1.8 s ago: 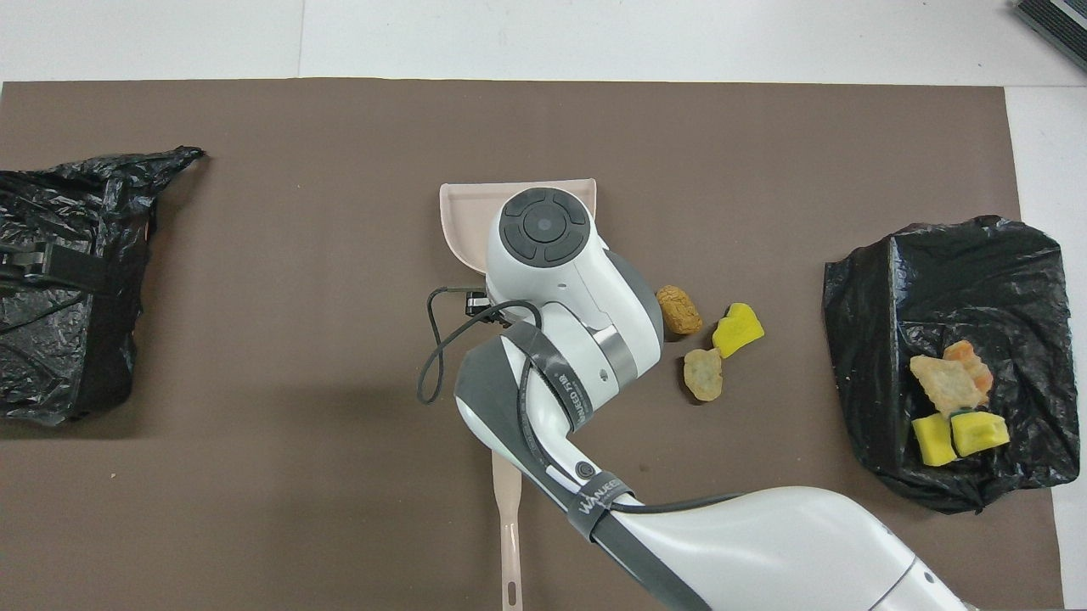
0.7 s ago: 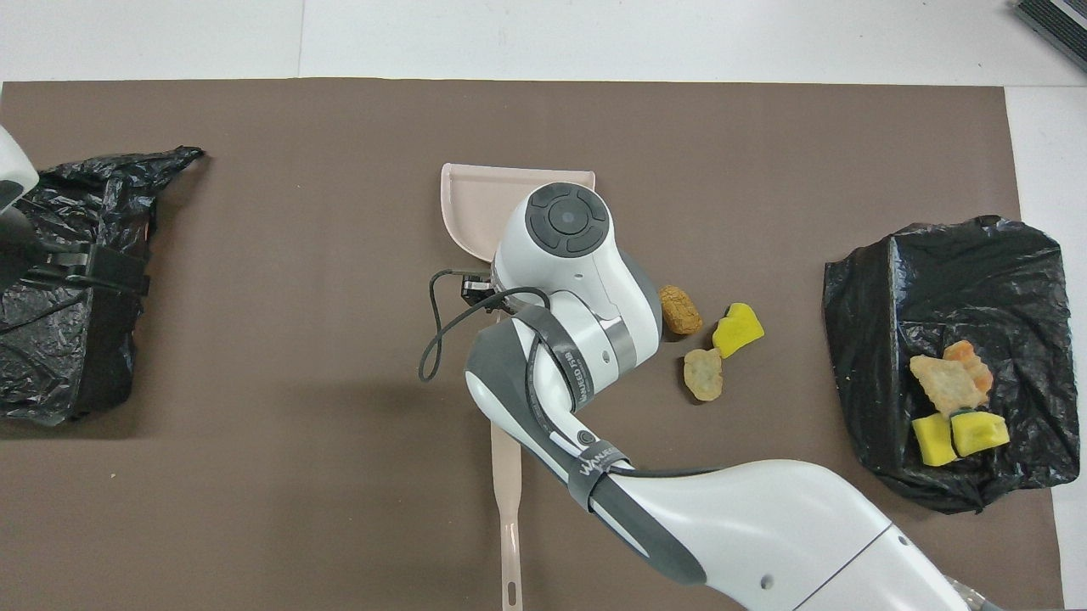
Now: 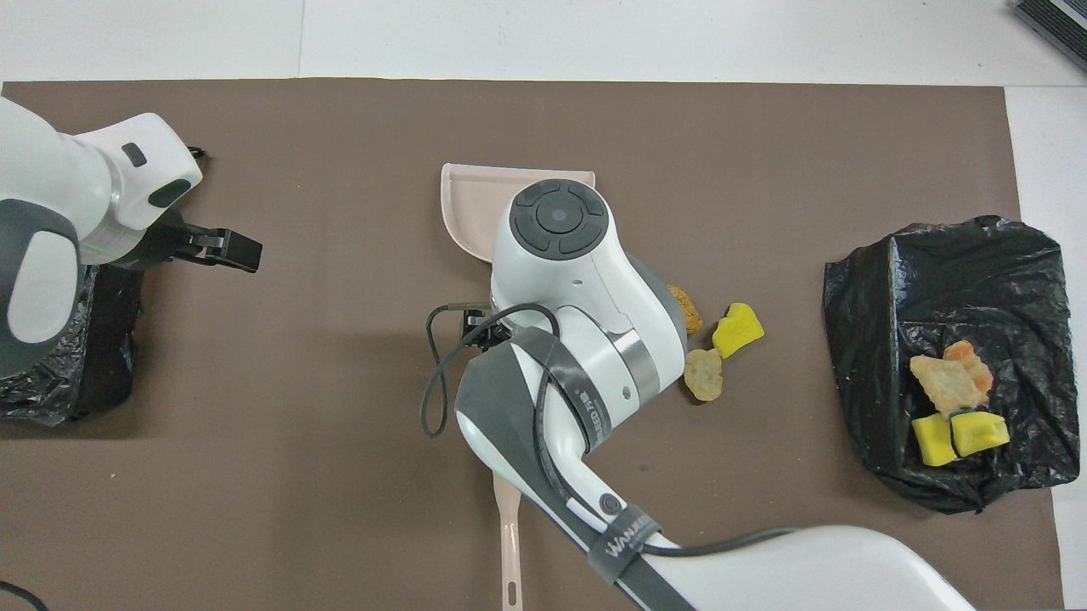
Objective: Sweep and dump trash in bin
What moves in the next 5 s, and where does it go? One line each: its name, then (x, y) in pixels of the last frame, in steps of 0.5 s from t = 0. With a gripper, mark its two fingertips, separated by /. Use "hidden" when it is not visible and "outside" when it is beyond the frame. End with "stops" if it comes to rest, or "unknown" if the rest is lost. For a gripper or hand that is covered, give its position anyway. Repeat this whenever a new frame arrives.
beige dustpan: (516, 234) (516, 234) (516, 234) (516, 234) (516, 234) (512, 231) (478, 211) (453, 208) (462, 256) (496, 316) (525, 358)
beige hand brush: (508, 501) hidden (508, 501) (508, 501) (508, 501) (508, 492) (586, 447) (692, 393) (804, 338) (759, 351) (672, 372)
brown oval nugget: (678, 309) (678, 309) (678, 309) (678, 309) (678, 309) (678, 309) (678, 309) (678, 309) (678, 309) (672, 309) (630, 312)
yellow sponge piece: (737, 329) (737, 329) (737, 329) (737, 329) (737, 329) (737, 329) (737, 329) (737, 329) (737, 329) (722, 332) (627, 356)
pale food scrap: (701, 373) (701, 373) (701, 373) (701, 373) (701, 373) (701, 373) (701, 373) (701, 373) (701, 373) (695, 375) (662, 385)
robot's left gripper: (248, 261)/(170, 251) (337, 256)/(267, 245) (445, 276)/(380, 265) (515, 292)/(451, 283) (530, 302)/(472, 293) (514, 300)/(491, 297) (475, 273)/(454, 269) (408, 272)/(389, 262) (386, 297)/(375, 279) (413, 343)/(407, 323) (445, 389)/(441, 368)
robot's right gripper: (557, 344)/(488, 344) (555, 485)/(481, 498) (561, 561)/(493, 578) (546, 557)/(481, 572) (537, 556)/(491, 567) (528, 545)/(510, 550) (572, 507)/(553, 510) (709, 442)/(689, 443) (834, 372)/(815, 375) (777, 391)/(759, 395) (684, 418)/(667, 419)

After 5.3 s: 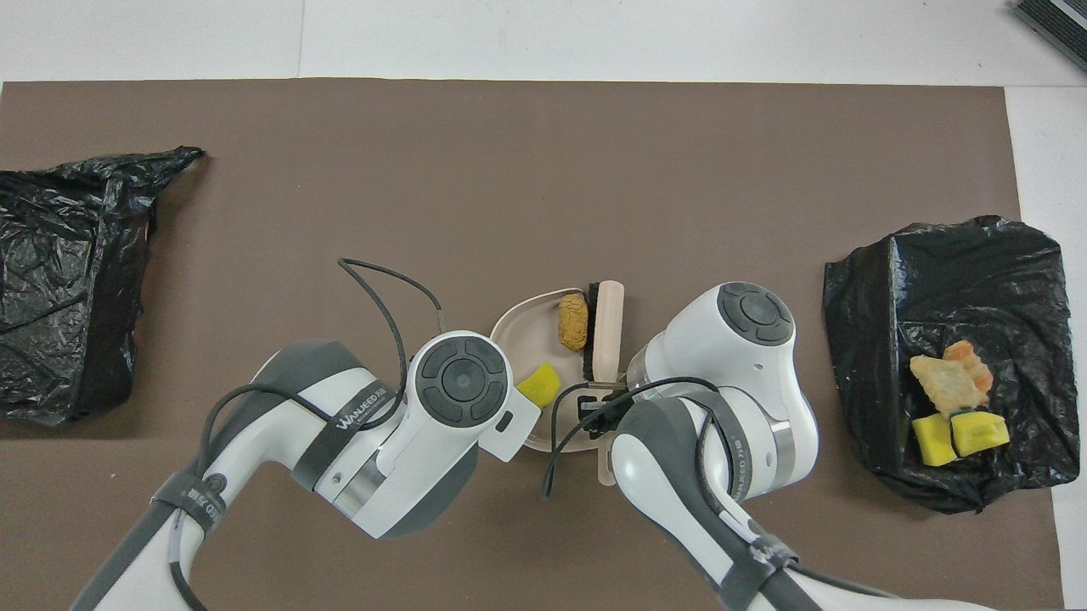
beige dustpan: (532, 372) (525, 368) (518, 371) (519, 385) (511, 382) (499, 357) (450, 304) (343, 251) (190, 241) (43, 256) (0, 274)
beige hand brush: (606, 380) (608, 367) (696, 426) (656, 443) (611, 433) (644, 442) (622, 474) (588, 503) (575, 512) stops
brown oval nugget: (574, 321) (540, 321) (528, 322) (528, 336) (528, 334) (504, 310) (451, 259) (349, 204) (202, 190) (68, 199) hidden
yellow sponge piece: (537, 387) (535, 384) (525, 386) (526, 401) (520, 400) (494, 378) (440, 329) (332, 280) (179, 271) (41, 282) hidden
pale food scrap: hidden hidden (632, 387) (612, 387) (562, 377) (538, 359) (486, 308) (382, 256) (231, 245) (79, 259) (0, 278)
robot's left gripper: (450, 401)/(447, 380) (453, 393)/(449, 372) (440, 389)/(438, 369) (440, 406)/(438, 385) (439, 406)/(436, 385) (416, 384)/(414, 363) (365, 337)/(362, 315) (233, 268)/(231, 245) (91, 256)/(92, 232) outside outside
robot's right gripper: (614, 432)/(597, 431) (614, 424)/(595, 422) (717, 492)/(697, 491) (672, 496)/(654, 498) (620, 486)/(603, 487) (667, 501)/(647, 503) (636, 549)/(615, 552) (604, 569)/(584, 570) (580, 575)/(561, 575) (581, 569)/(563, 570) (591, 559)/(545, 560)

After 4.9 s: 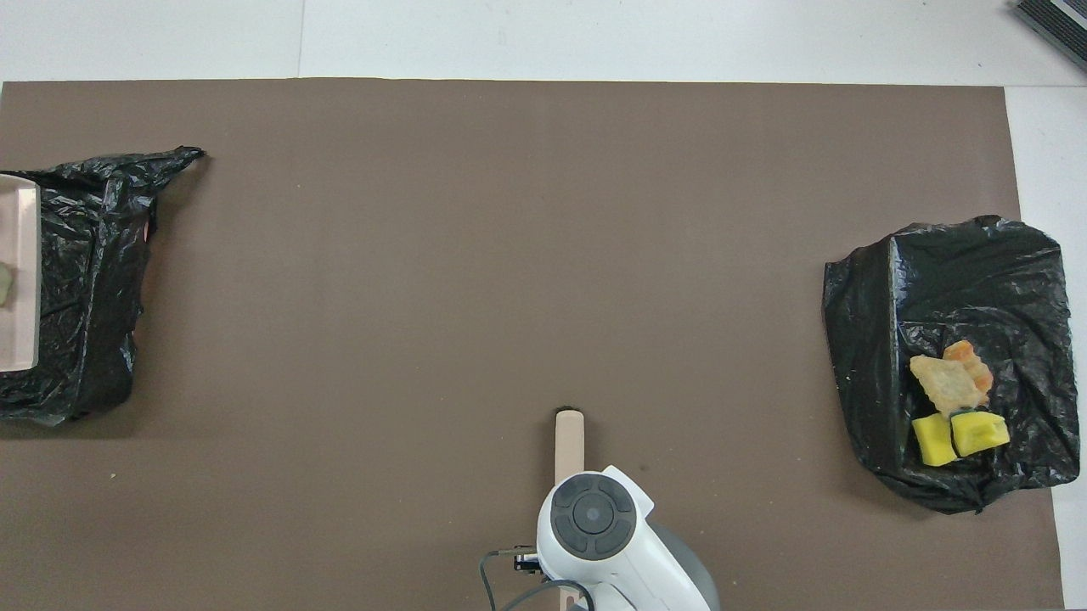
beige dustpan: (0, 275) (0, 272) hidden hidden hidden (14, 250) (108, 244) (196, 235) (314, 243) (434, 263) (508, 253)
pale food scrap: (0, 282) (0, 258) (52, 267) (70, 260) (70, 260) (70, 260) hidden hidden hidden (70, 260) (70, 260)
robot's left gripper: outside outside outside outside outside outside outside (95, 302)/(79, 283) (253, 318)/(233, 308) (397, 339)/(377, 331) (493, 322)/(471, 318)
robot's right gripper: (590, 565)/(551, 566) (615, 462)/(547, 457) (671, 388)/(598, 381) (801, 324)/(719, 312) (834, 313)/(750, 299) (872, 301)/(785, 289) (1036, 299)/(942, 296) (1073, 311)/(975, 309) (1082, 329)/(983, 327) (1065, 328)/(967, 329) (1067, 328)/(969, 329)

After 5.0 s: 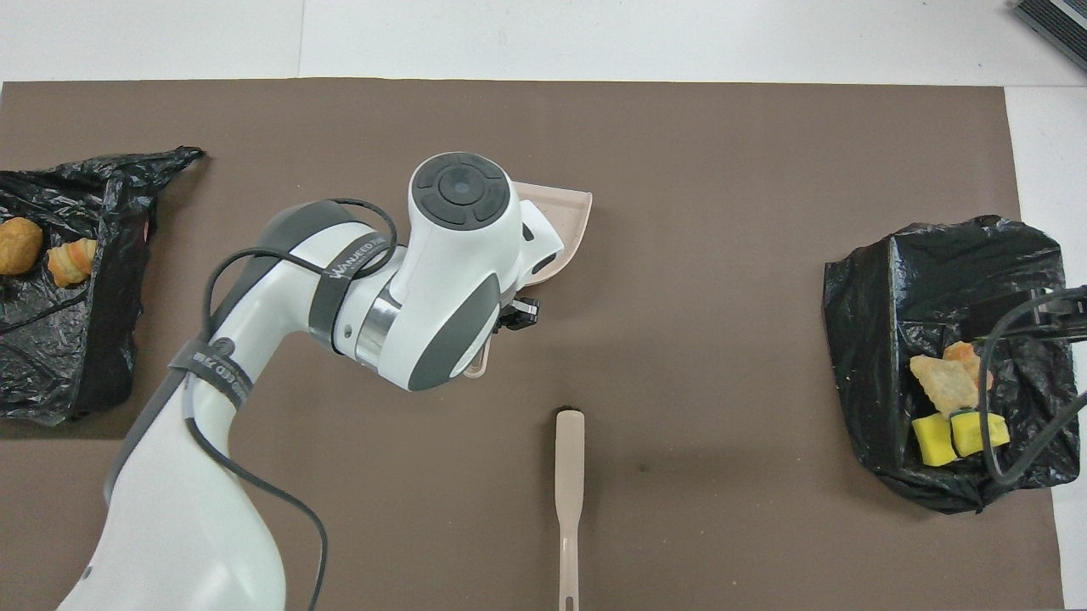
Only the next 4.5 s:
robot's left gripper: (492, 322)/(470, 318) (531, 323)/(511, 322) (542, 308)/(495, 307) (462, 247)/(392, 252) (334, 216)/(261, 215) (169, 226)/(89, 218) (122, 250)/(35, 241) (120, 293)/(30, 281) (118, 302)/(27, 290) (120, 304)/(29, 291)
robot's right gripper: (1067, 328)/(969, 329) (1084, 336)/(984, 337) (1085, 338)/(983, 340) (1084, 340)/(983, 342) (1084, 342)/(983, 344) (1085, 342)/(983, 344) stops

